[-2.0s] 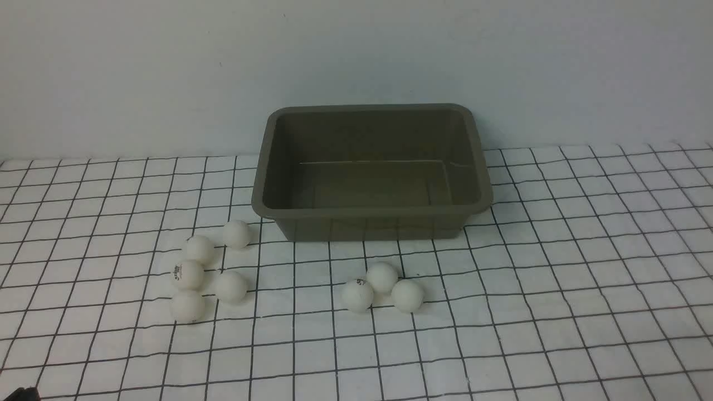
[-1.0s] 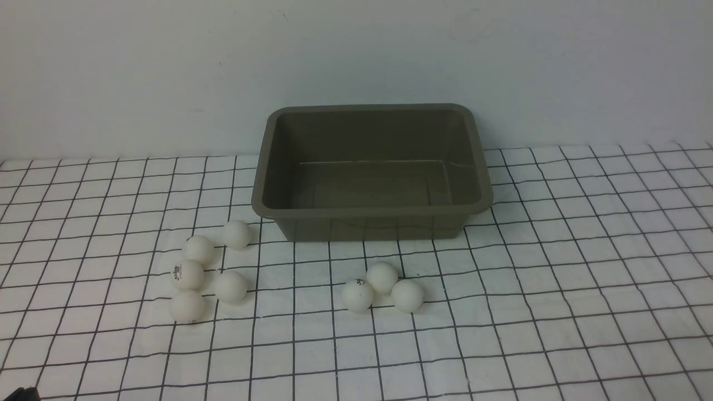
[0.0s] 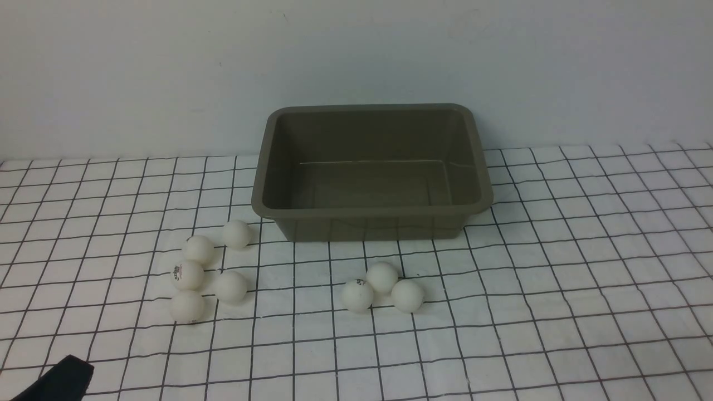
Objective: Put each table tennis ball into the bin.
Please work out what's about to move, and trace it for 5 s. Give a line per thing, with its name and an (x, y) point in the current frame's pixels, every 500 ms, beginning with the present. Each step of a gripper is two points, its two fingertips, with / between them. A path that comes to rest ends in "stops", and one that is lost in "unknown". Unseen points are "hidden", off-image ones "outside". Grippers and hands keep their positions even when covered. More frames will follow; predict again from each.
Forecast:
robot's left gripper: (69, 364)/(69, 364) outside (93, 249)/(93, 249) (92, 262)/(93, 262) (129, 302)/(163, 304) (155, 282)/(198, 287) (165, 280)/(205, 286) (165, 304)/(204, 309) (176, 309)/(201, 312) (145, 299)/(172, 304) (242, 153)/(268, 162)
robot's right gripper: outside outside outside (665, 311)/(665, 311) (587, 245)/(588, 245) (576, 227)/(577, 227) (575, 221)/(576, 221) (575, 220)/(575, 220) (572, 223)/(572, 223) stops

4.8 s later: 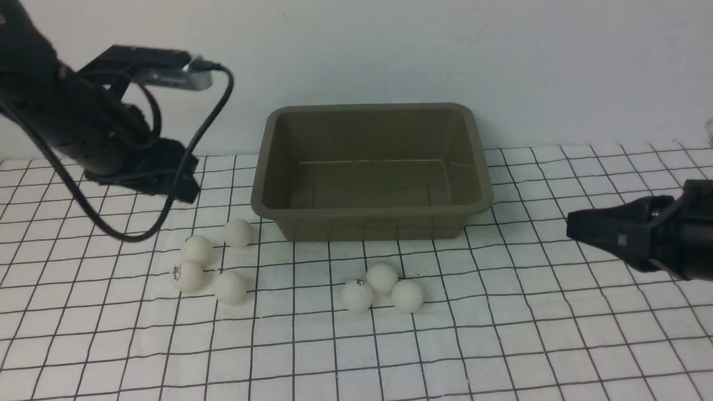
white table tennis ball: hidden hidden (329, 201) (349, 198) (373, 197) (387, 202) (387, 204) (373, 203) (359, 202) (363, 200) (374, 194)
white table tennis ball: (198, 251) (198, 251) (198, 251) (198, 251) (198, 251) (198, 251) (193, 235) (179, 196) (165, 157) (247, 188) hidden
robot's left gripper: (154, 197)/(183, 203) (304, 162)/(327, 171) (308, 167)/(336, 182) (171, 126)/(203, 137) (163, 246)/(194, 252) (187, 231)/(217, 238) (183, 245)/(212, 253) (178, 242)/(201, 251) (193, 135)/(219, 143) (313, 162)/(335, 172) (323, 178)/(352, 196)
robot's right gripper: (572, 223)/(572, 223) (568, 228)/(568, 228) (562, 233)/(563, 233) (582, 250)/(582, 250) (591, 249)/(592, 249) (591, 250)/(591, 250) (590, 252)/(590, 252) (589, 252)/(590, 252) (589, 253)/(590, 253) (586, 256)/(587, 256) (582, 263)/(583, 263)

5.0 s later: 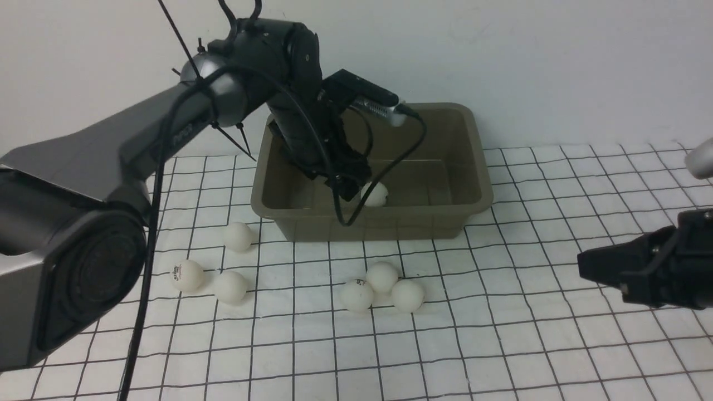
white table tennis ball: (374, 194) (396, 191) (417, 189) (439, 186) (433, 185) stops
white table tennis ball: hidden hidden hidden (352, 217) (350, 216) (340, 216) (335, 216) (335, 216) (335, 216) hidden hidden
white table tennis ball: (188, 275) (188, 275) (188, 275) (188, 275) (188, 275) (188, 275) (217, 254) (265, 218) (313, 183) (318, 177) (311, 178)
robot's left gripper: (323, 178)/(352, 196) (209, 96)/(247, 110) (150, 215)/(188, 220) (151, 260)/(190, 265) (160, 266)/(197, 271) (182, 271)/(215, 274) (154, 206)/(181, 210) (309, 138)/(333, 146) (313, 164)/(344, 176) (244, 91)/(279, 106) (190, 238)/(223, 256)

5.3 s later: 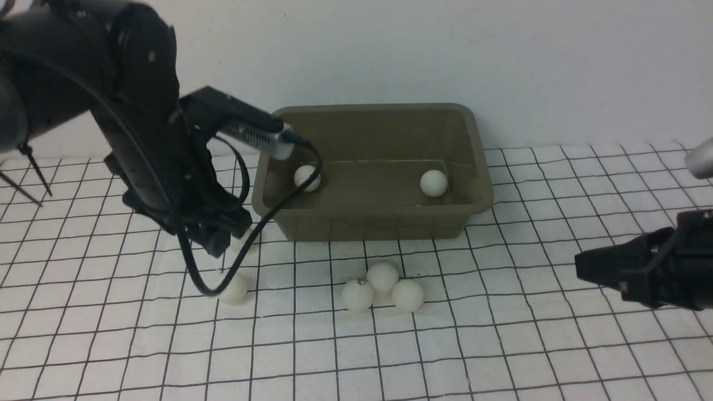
white table tennis ball: (308, 178) (330, 192) (363, 202) (396, 213) (387, 215) (387, 215) (394, 215) stops
white table tennis ball: (231, 287) (226, 290) (219, 293) (212, 296) (201, 213) (280, 166) (304, 213) hidden hidden hidden hidden
robot's left gripper: (211, 261)/(242, 278) (225, 268)/(253, 285) (214, 277)/(242, 293) (206, 289)/(229, 302) (192, 214)/(218, 228) (273, 148)/(297, 161) (297, 167)/(325, 183) (164, 109)/(195, 123) (169, 168)/(181, 190) (206, 189)/(212, 215) (224, 197)/(231, 219)

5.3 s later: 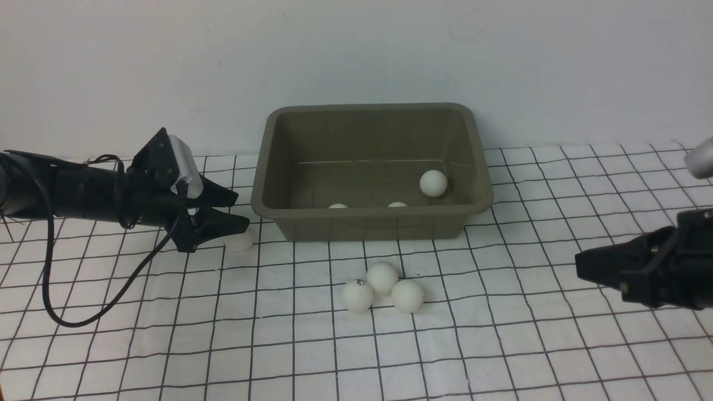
white table tennis ball: (338, 216) (338, 216) (338, 216) (338, 216) (338, 216) (338, 216) (338, 216) hidden hidden (378, 215) (377, 215)
white table tennis ball: (239, 237) (239, 237) (239, 237) (233, 227) (218, 186) (208, 162) hidden hidden (303, 163) stops
robot's left gripper: (236, 205)/(244, 227) (232, 202)/(243, 227) (235, 212)/(246, 235) (236, 224)/(248, 245) (238, 223)/(248, 237) (228, 124)/(240, 146) (317, 143)/(330, 164) (309, 129)/(338, 156) (242, 50)/(243, 50) (117, 177)/(117, 177) (2, 178)/(2, 178)
robot's right gripper: (580, 263)/(582, 263) (580, 263)/(582, 263) (580, 263)/(582, 263) (580, 263)/(582, 263) (580, 263)/(582, 263) (580, 263)/(582, 263) (579, 264)/(581, 264) (577, 268)/(579, 267) (541, 255)/(544, 254) (474, 270)/(477, 269) (430, 261)/(434, 259)

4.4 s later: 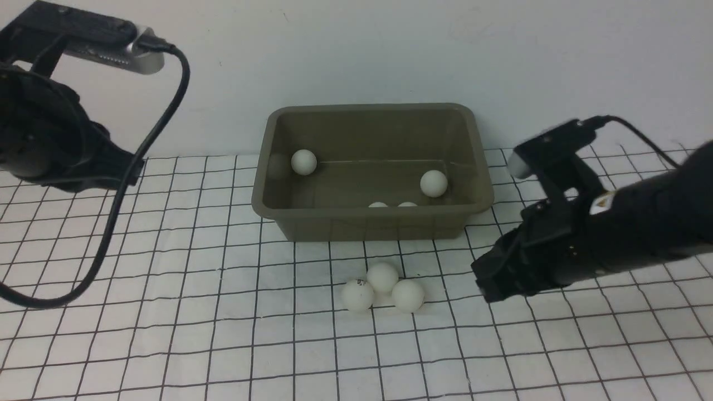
white table tennis ball: (408, 295) (408, 295) (408, 295) (408, 295) (408, 295) hidden hidden hidden hidden (381, 195) (380, 195)
robot's left gripper: (144, 163)/(144, 163) (50, 194)/(50, 194) outside outside outside outside outside outside outside outside (172, 246)/(192, 264)
robot's right gripper: (483, 271)/(486, 269) (432, 255)/(435, 253) (410, 297)/(439, 277) (387, 302)/(421, 279) (398, 313)/(421, 297) (377, 283)/(399, 268) (372, 160)/(395, 147) (378, 174)/(406, 159) (383, 174)/(417, 161) (330, 197)/(353, 183) outside

